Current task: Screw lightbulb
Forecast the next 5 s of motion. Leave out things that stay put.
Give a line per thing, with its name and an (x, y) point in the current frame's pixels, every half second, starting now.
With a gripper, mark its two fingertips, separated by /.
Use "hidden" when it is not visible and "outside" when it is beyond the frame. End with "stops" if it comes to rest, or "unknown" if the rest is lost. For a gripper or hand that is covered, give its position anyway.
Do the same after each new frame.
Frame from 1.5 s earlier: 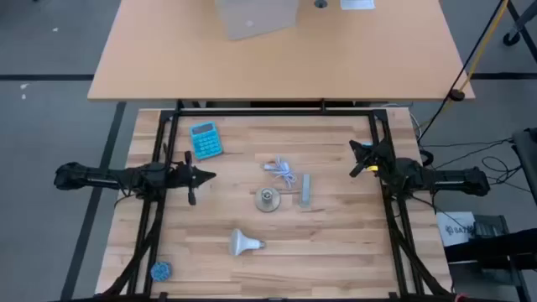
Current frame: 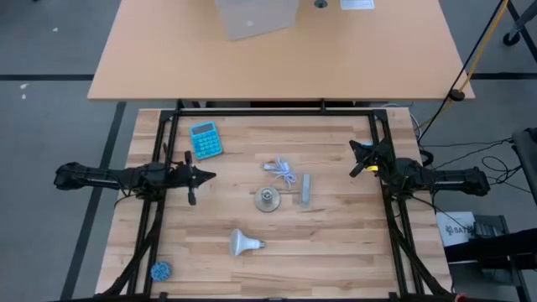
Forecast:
robot's right gripper: (349, 141)/(349, 141) (348, 143)/(348, 143) (340, 165)/(340, 165) (318, 164)/(318, 164) (276, 167)/(276, 167) (249, 166)/(249, 166) (235, 184)/(235, 184) (243, 226)/(243, 226) (246, 239)/(246, 239) (251, 248)/(250, 232) (254, 250)/(253, 234)

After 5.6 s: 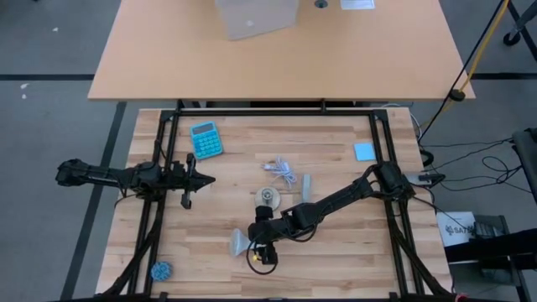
white light bulb: (244, 242) (244, 242) (244, 242) (244, 242) (243, 242) (236, 228) (229, 214) (226, 187) (227, 168) (226, 129) (287, 104)
robot's left gripper: (215, 180)/(215, 180) (215, 180)/(215, 180) (215, 180)/(215, 180) (213, 178)/(213, 179) (206, 169)/(205, 175) (192, 159)/(185, 174) (200, 166)/(194, 185) (194, 168)/(187, 187) (195, 171)/(187, 190) (191, 171)/(183, 190) (196, 171)/(189, 190)
robot's right gripper: (251, 249)/(250, 232) (252, 251)/(251, 235) (251, 252)/(250, 236) (248, 249)/(247, 235) (248, 245)/(247, 237) (243, 241)/(242, 233) (233, 219)/(233, 209) (232, 190)/(234, 182) (231, 173)/(234, 164) (232, 135)/(236, 127) (285, 117)/(289, 110)

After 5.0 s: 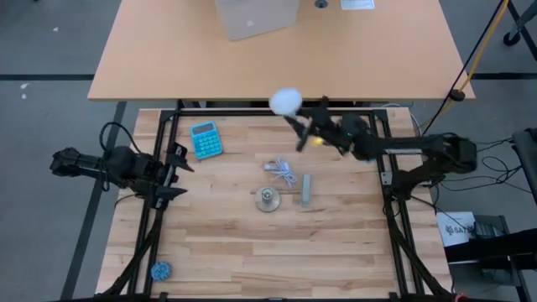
white light bulb: (287, 104) (284, 152) (270, 174) (268, 182) (266, 186) stops
robot's left gripper: (196, 171)/(189, 190) (218, 160)/(217, 178) (241, 160)/(241, 167) (259, 170)/(259, 170) (258, 181)/(258, 181) (262, 180)/(262, 180) (262, 181)/(262, 181) (262, 184)/(262, 184) stops
robot's right gripper: (285, 117)/(289, 110) (283, 168)/(284, 159) (268, 181)/(269, 172) (268, 191)/(268, 182) (266, 193)/(266, 184) stops

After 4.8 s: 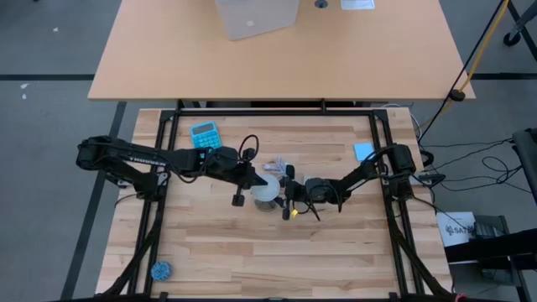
robot's right gripper: (263, 193)/(265, 185) (264, 195)/(266, 185) (267, 199)/(268, 185) (276, 195)/(278, 181) (280, 199)/(282, 185) (283, 192)/(283, 190) (284, 181)/(284, 181) (282, 184)/(282, 184) (280, 192)/(280, 192) (284, 185)/(284, 185) (278, 178)/(278, 178)

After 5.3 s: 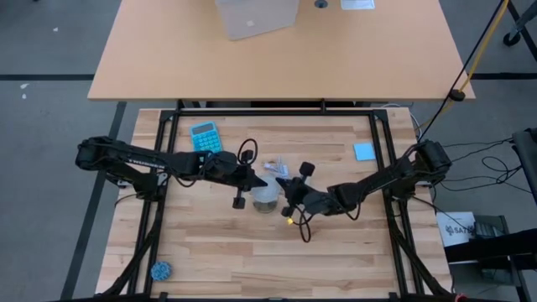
robot's right gripper: (276, 181)/(276, 181) (276, 188)/(276, 188) (278, 191)/(278, 191) (279, 176)/(279, 176) (275, 182)/(275, 182) (275, 194)/(275, 194) (277, 192)/(277, 192) (277, 188)/(277, 188) (276, 176)/(276, 176) (271, 178)/(271, 178) (272, 187)/(272, 187)

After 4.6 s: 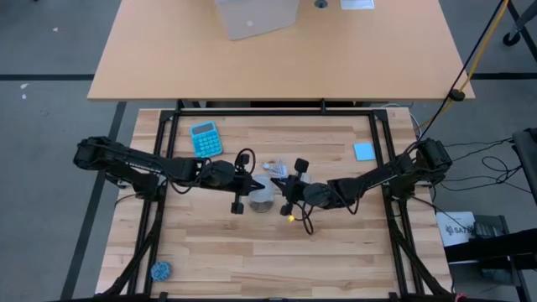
robot's right gripper: (271, 180)/(271, 180) (272, 191)/(272, 191) (274, 194)/(274, 194) (274, 174)/(274, 174) (270, 178)/(270, 178) (271, 188)/(271, 188) (272, 198)/(272, 198) (274, 174)/(274, 174) (269, 176)/(269, 176) (270, 197)/(270, 197) (273, 191)/(273, 191)

